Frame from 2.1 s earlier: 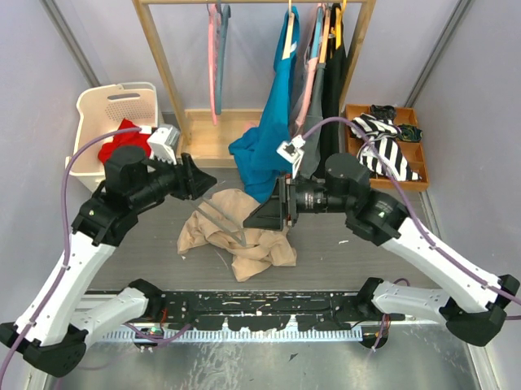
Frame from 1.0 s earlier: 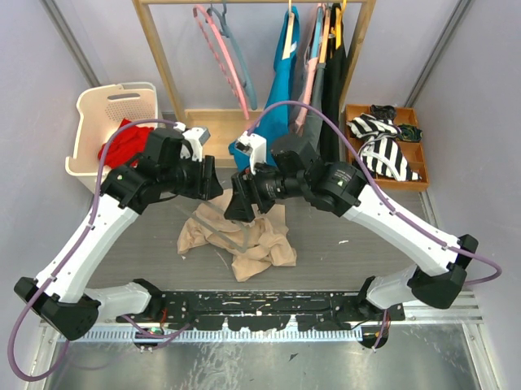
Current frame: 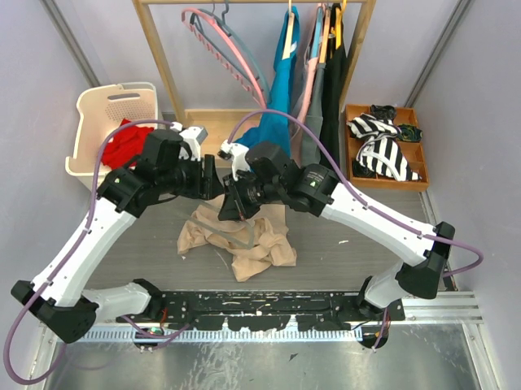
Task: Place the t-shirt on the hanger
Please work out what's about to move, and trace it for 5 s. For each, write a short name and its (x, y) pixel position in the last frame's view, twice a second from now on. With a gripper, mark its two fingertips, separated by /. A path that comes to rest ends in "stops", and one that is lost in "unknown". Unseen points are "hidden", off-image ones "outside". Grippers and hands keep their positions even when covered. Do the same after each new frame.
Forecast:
grey hanger: (216, 219) (225, 214) (254, 210) (294, 218) (302, 238) (303, 249) (298, 253) (290, 251) (275, 243) (265, 235) (272, 221)
robot's left gripper: (208, 187)/(224, 189) (185, 177)/(210, 181) (173, 188)/(198, 192) (186, 213)/(208, 215) (196, 230)/(217, 235) (200, 225)/(212, 227) (210, 223)/(211, 223) (217, 213)/(217, 213) (219, 212)/(219, 212) (222, 208)/(222, 208) (221, 206)/(221, 206)
robot's right gripper: (221, 217)/(222, 217) (228, 219)/(229, 218) (281, 212)/(282, 211) (317, 237)/(318, 237) (332, 254)/(332, 253) (330, 267)/(331, 266) (323, 268)/(324, 267) (315, 265)/(316, 264) (301, 253)/(301, 253) (292, 250)/(293, 249) (289, 241)/(289, 241)

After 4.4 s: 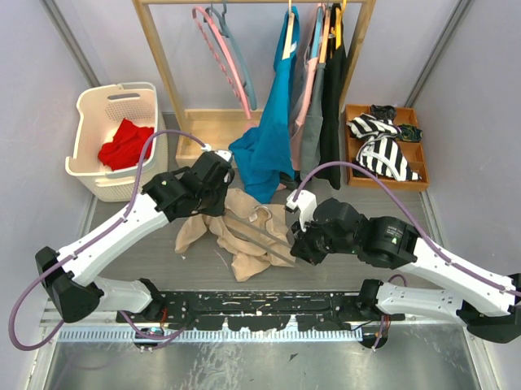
grey hanger: (265, 237) (271, 222) (278, 207) (263, 232) (257, 238) (246, 235) (243, 235) (242, 236) (237, 237) (229, 232) (228, 231)
robot's left gripper: (222, 208)/(222, 208) (222, 207)/(222, 207) (224, 187)/(224, 187) (224, 210)/(224, 210) (230, 214)/(230, 214) (237, 219)/(237, 219) (231, 212)/(240, 216) (222, 203)/(241, 214) (229, 204)/(247, 219) (233, 207)/(245, 216) (237, 210)/(237, 210)
robot's right gripper: (293, 251)/(293, 250) (286, 243)/(287, 242) (305, 224)/(306, 223) (295, 249)/(296, 248) (275, 249)/(276, 248) (265, 245)/(265, 245) (261, 247)/(261, 246) (259, 248)/(259, 248) (254, 248)/(254, 247) (250, 244)/(251, 243) (248, 242)/(249, 242)

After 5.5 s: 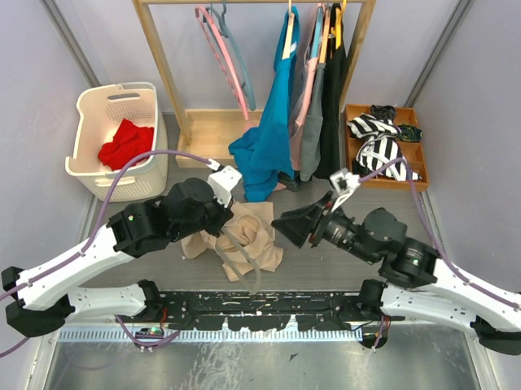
tan t-shirt: (235, 235) (235, 235) (235, 235) (235, 234) (237, 229) (242, 226) (244, 221) (245, 223) (244, 227) stops
grey hanger: (224, 237) (225, 236) (225, 234) (225, 229) (227, 218) (225, 209) (231, 204) (233, 213) (219, 220) (204, 221) (204, 221)
robot's left gripper: (232, 213)/(232, 213) (234, 211)/(234, 211) (232, 207)/(232, 207) (232, 201)/(232, 201) (231, 185)/(231, 185) (224, 170)/(224, 170) (225, 164)/(225, 164) (230, 170)/(230, 170) (219, 184)/(219, 184) (198, 192)/(198, 192) (197, 195)/(197, 195)
robot's right gripper: (270, 221)/(280, 214) (259, 234)/(278, 230) (256, 228)/(273, 226) (260, 232)/(261, 232) (265, 231)/(265, 231) (274, 241)/(274, 241) (256, 248)/(256, 248) (246, 266)/(246, 266) (251, 253)/(271, 248) (249, 200)/(269, 202) (231, 194)/(237, 194)

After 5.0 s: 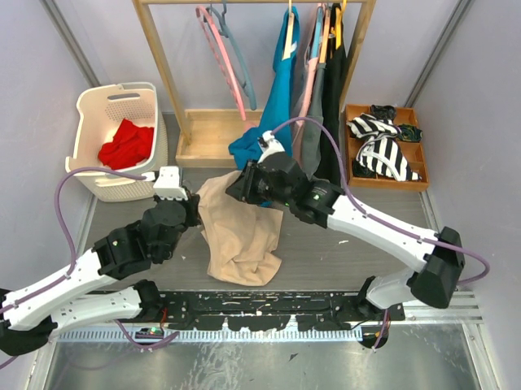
tan t-shirt: (240, 227) (241, 228) (242, 230) (239, 232) (239, 232) (238, 232) (238, 232) (242, 231) (243, 215) (252, 194) (251, 207)
grey hanger: (204, 221) (205, 224) (214, 226) (223, 231) (227, 231) (228, 231) (234, 231) (250, 225) (269, 208) (289, 189) (285, 204)
robot's left gripper: (197, 195)/(197, 195) (206, 195)/(206, 195) (211, 199)/(211, 199) (222, 205)/(222, 205) (228, 203)/(228, 203) (230, 204)/(230, 204) (226, 200)/(239, 203) (200, 188)/(216, 190) (181, 192)/(202, 196) (174, 188)/(199, 196) (188, 189)/(214, 199)
robot's right gripper: (229, 191)/(234, 192) (206, 192)/(207, 192) (218, 216)/(225, 215) (257, 207)/(269, 202) (246, 241)/(256, 233) (240, 241)/(246, 237) (248, 243)/(249, 242) (263, 242)/(264, 241) (286, 231)/(287, 230) (321, 210)/(322, 208) (304, 233)/(305, 232)

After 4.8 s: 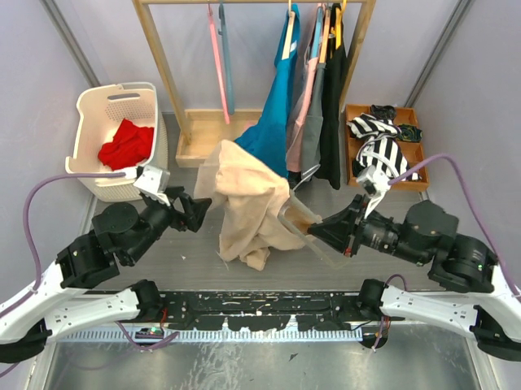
tan t-shirt: (252, 205) (251, 210) (250, 214) (242, 215) (246, 215) (243, 213) (235, 224) (232, 235) (233, 243) (230, 243) (228, 246)
grey hanger: (286, 202) (284, 210) (280, 215) (267, 218) (271, 219) (268, 215) (263, 228) (258, 244) (252, 259) stops
robot's left gripper: (185, 188)/(211, 198) (203, 192)/(228, 205) (215, 185)/(215, 185) (203, 170)/(203, 170) (212, 173)/(212, 173) (215, 176)/(216, 176) (173, 165)/(194, 177) (193, 189)/(212, 210) (221, 223)/(231, 250) (231, 242)/(236, 257) (238, 258)/(239, 262)
robot's right gripper: (307, 226)/(308, 225) (301, 234)/(302, 233) (297, 238)/(298, 237) (292, 246)/(292, 245) (288, 245)/(288, 244) (283, 238)/(284, 237) (282, 245)/(283, 244) (282, 264)/(282, 262) (281, 274)/(281, 273) stops

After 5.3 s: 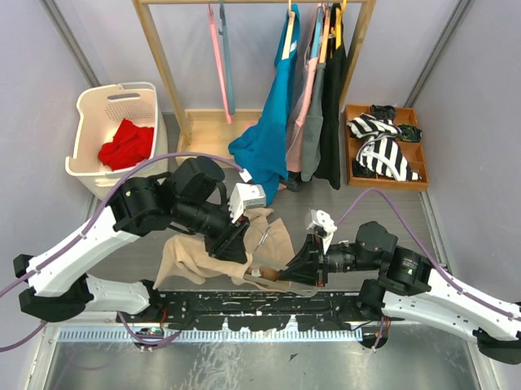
grey hanger: (246, 261) (238, 255) (230, 253) (227, 237) (231, 219) (231, 214) (230, 215) (227, 222) (225, 224) (226, 223) (229, 219)
robot's left gripper: (245, 255)/(247, 261) (255, 256)/(255, 257) (249, 253)/(249, 253) (239, 236)/(239, 236) (245, 212)/(245, 212) (246, 206)/(246, 206) (243, 208)/(243, 208) (238, 216)/(238, 216) (237, 221)/(237, 221) (237, 220)/(237, 220) (243, 205)/(243, 205)
robot's right gripper: (277, 274)/(277, 272) (272, 269)/(273, 267) (271, 264)/(275, 250) (308, 231)/(325, 226) (282, 255)/(295, 254) (267, 265)/(282, 263) (274, 259)/(277, 259) (290, 240)/(290, 240) (297, 230)/(297, 230) (298, 220)/(298, 220) (303, 193)/(303, 193)

